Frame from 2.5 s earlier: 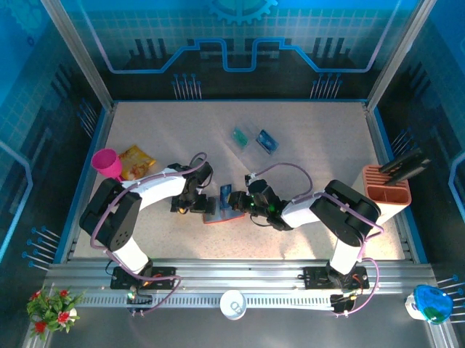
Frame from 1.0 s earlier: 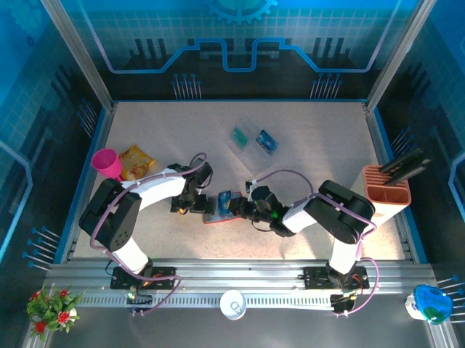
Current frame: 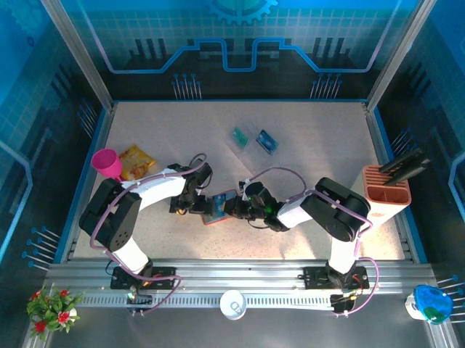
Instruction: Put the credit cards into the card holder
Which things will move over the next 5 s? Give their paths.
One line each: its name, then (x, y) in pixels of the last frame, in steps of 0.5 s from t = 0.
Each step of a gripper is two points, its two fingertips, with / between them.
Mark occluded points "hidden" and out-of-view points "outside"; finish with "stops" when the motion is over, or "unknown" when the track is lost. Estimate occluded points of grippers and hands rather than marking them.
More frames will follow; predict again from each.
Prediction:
robot's left gripper: (182, 212)/(207, 215) (181, 210)/(206, 212) (180, 205)/(205, 202) (182, 211)/(207, 209) stops
robot's right gripper: (224, 208)/(224, 208) (220, 207)/(227, 209) (226, 200)/(236, 201) (226, 190)/(228, 190) (220, 188)/(221, 188) (220, 196)/(220, 196) (220, 199)/(220, 199) (216, 192)/(216, 192) (220, 196)/(220, 196) (220, 198)/(220, 198) (218, 192)/(220, 191)

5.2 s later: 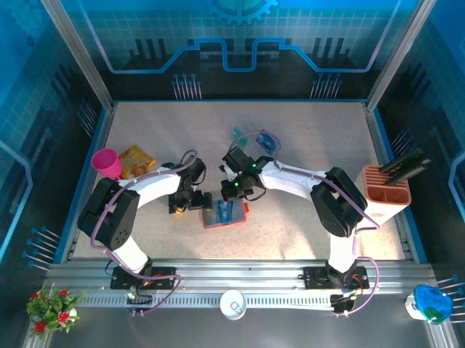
blue credit card: (225, 212) (223, 212) (221, 212) (221, 212) (220, 212) (214, 213) (212, 215) stops
robot's left gripper: (182, 212)/(206, 209) (182, 212)/(206, 209) (182, 212)/(206, 210) (180, 209)/(205, 206) (173, 216)/(199, 213) (175, 216)/(200, 214) (175, 216)/(200, 214) (175, 212)/(201, 210) (174, 216)/(199, 213) stops
robot's right gripper: (226, 198)/(226, 198) (228, 206)/(228, 206) (223, 205)/(223, 205) (226, 205)/(226, 205) (230, 207)/(230, 207) (224, 210)/(224, 210) (221, 213)/(222, 213) (225, 212)/(225, 212) (221, 213)/(221, 213) (220, 217)/(220, 217) (216, 218)/(217, 218)

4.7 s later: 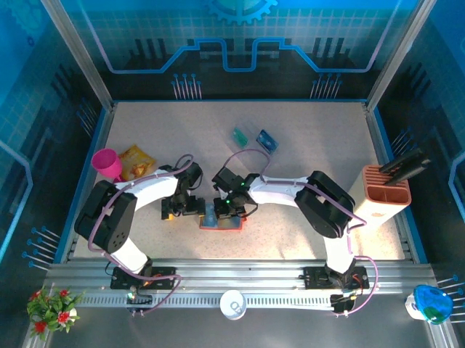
blue credit card: (209, 215) (210, 216) (211, 216) (211, 215) (216, 209) (216, 208) (217, 208) (217, 208) (217, 207) (219, 206) (221, 205)
orange card holder: (222, 216) (221, 217) (221, 217) (221, 215) (227, 207) stops
robot's left gripper: (173, 218)/(199, 216) (175, 217)/(200, 214) (176, 198)/(201, 193) (183, 197)/(207, 191) (191, 194)/(214, 187) (201, 197)/(222, 189) (204, 199)/(225, 190) (205, 203)/(226, 195) (205, 206)/(227, 200) (209, 203)/(232, 197) (216, 194)/(236, 188)
robot's right gripper: (219, 218)/(219, 218) (218, 213)/(219, 213) (237, 213)/(250, 212) (248, 215)/(248, 215) (252, 203)/(253, 203) (251, 199)/(253, 199) (238, 206)/(238, 206) (242, 211)/(242, 211) (240, 211)/(241, 211) (240, 211)/(240, 211) (244, 206)/(244, 206)

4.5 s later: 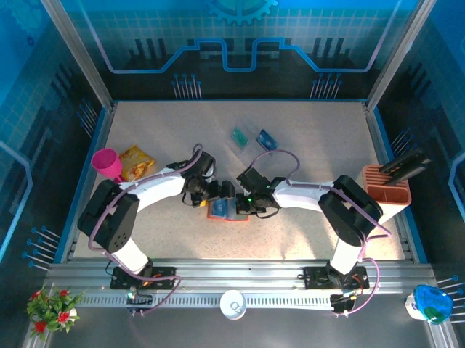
orange card holder: (228, 207) (230, 206) (232, 206) (236, 205) (240, 205) (240, 207) (238, 207) stops
robot's left gripper: (209, 203)/(232, 197) (216, 194)/(236, 188) (218, 194)/(238, 187) (228, 189)/(248, 183) (235, 199)/(255, 193) (234, 202)/(257, 202) (235, 178)/(258, 175) (200, 165)/(221, 155) (200, 174)/(222, 166) (210, 191)/(233, 187) (211, 199)/(234, 199)
robot's right gripper: (240, 211)/(240, 211) (244, 206)/(245, 206) (250, 204)/(258, 204) (254, 202)/(254, 202) (269, 198)/(279, 201) (274, 201)/(283, 205) (260, 202)/(267, 203) (216, 195)/(220, 195) (239, 207)/(240, 207) (248, 215)/(248, 215) (247, 215)/(247, 215)

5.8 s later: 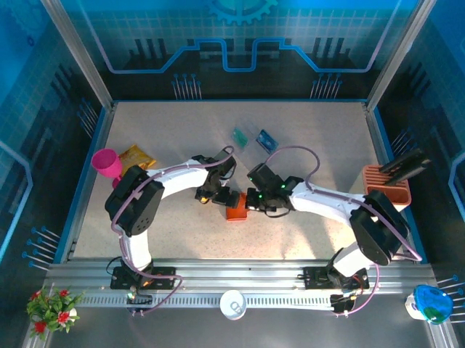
robot's right gripper: (250, 205)/(250, 205) (248, 197)/(256, 198) (248, 201)/(252, 201) (249, 201)/(250, 201) (245, 202)/(246, 202) (243, 203)/(244, 203) (243, 204)/(243, 204) stops

